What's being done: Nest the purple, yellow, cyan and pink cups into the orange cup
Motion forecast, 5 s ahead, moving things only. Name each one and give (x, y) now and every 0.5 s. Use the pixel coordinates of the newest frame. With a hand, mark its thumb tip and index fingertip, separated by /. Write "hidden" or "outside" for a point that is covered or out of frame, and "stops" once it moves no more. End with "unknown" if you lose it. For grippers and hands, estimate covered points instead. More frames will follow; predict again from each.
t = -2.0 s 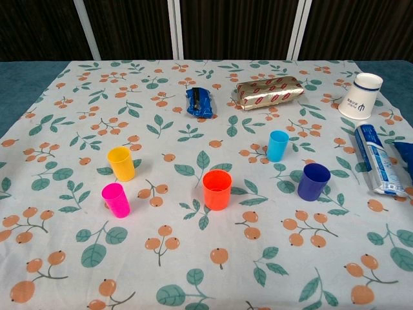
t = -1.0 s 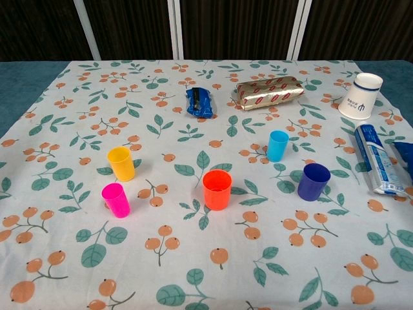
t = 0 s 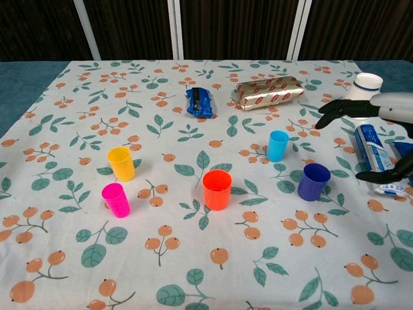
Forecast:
purple cup: (314, 182) (314, 182) (314, 182) (315, 183) (314, 182) (313, 180) (305, 166) (264, 159) (219, 163) (210, 166) (217, 172)
right robot hand: (357, 176)/(316, 127) (334, 187)/(305, 157) (319, 180)/(297, 158) (322, 183)/(302, 163) (324, 184)/(303, 164) (324, 185)/(302, 167) (316, 171)/(294, 153) (274, 163)/(252, 145) (226, 167)/(205, 150) (215, 170)/(197, 153) (223, 173)/(202, 149)

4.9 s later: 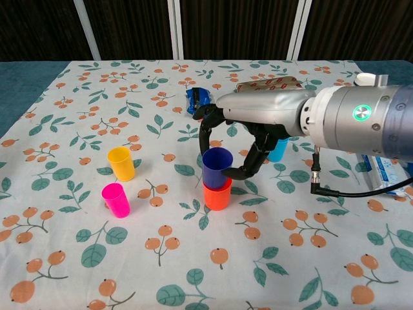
purple cup: (217, 168) (216, 188) stops
left robot hand: outside outside outside outside outside (59, 147)/(100, 90) (104, 169)/(137, 124) (111, 172)/(134, 140) (119, 172)/(136, 150) (118, 170)/(131, 152) (119, 165)/(130, 149)
right robot hand: (222, 172)/(205, 154) (228, 176)/(190, 126) (284, 131)/(247, 74) outside outside outside outside outside outside outside outside

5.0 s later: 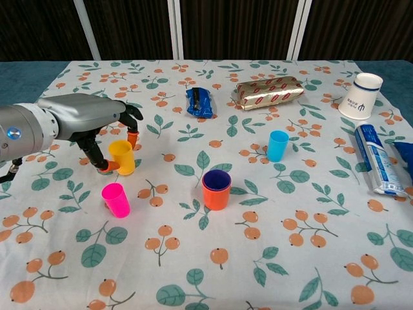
yellow cup: (122, 158) (157, 135) (203, 156) (218, 168) (217, 180) (217, 187) stops
left robot hand: (119, 165)/(130, 149) (153, 144)/(166, 125) (197, 167)/(214, 145) (213, 177)/(230, 153) (204, 178)/(231, 139) (163, 143)/(201, 77) (74, 107)/(97, 28) outside outside outside outside
right robot hand: outside outside outside outside outside outside (373, 149)/(341, 92) (314, 155)/(289, 115) (286, 152)/(267, 125) (281, 150)/(268, 132) (281, 150)/(271, 136)

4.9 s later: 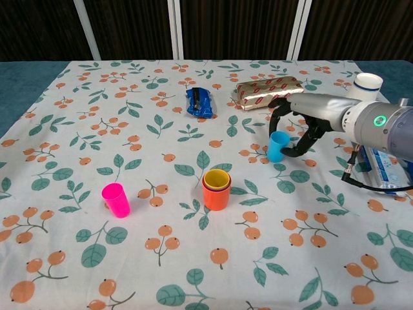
cyan cup: (278, 147) (277, 145) (276, 142) (247, 156) (229, 158) (227, 167) (224, 169) (220, 179) (218, 186) stops
right robot hand: (281, 150)/(271, 136) (279, 149)/(270, 134) (280, 147)/(268, 133) (251, 161)/(237, 145) (234, 163)/(220, 145) (231, 173)/(217, 155) (228, 174)/(215, 157) (235, 173)/(211, 134) (313, 149)/(281, 90) outside outside

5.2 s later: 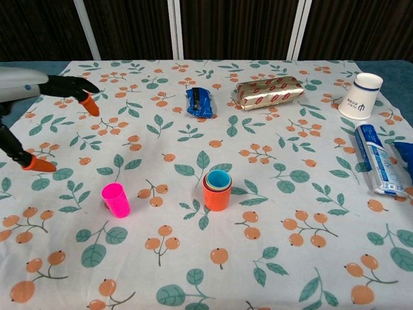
pink cup: (116, 200) (116, 200) (116, 200) (116, 200) (116, 200) (122, 190) (165, 150) (213, 157) (220, 165) (216, 175) (217, 185)
left robot hand: (54, 169)/(97, 114) (94, 201)/(130, 158) (110, 208)/(134, 176) (111, 207)/(129, 181) (110, 206)/(124, 185) (116, 195)/(127, 175) (159, 155)/(170, 133) (208, 161)/(220, 140) (215, 172)/(228, 151) (203, 169)/(231, 128) (192, 161)/(243, 87)

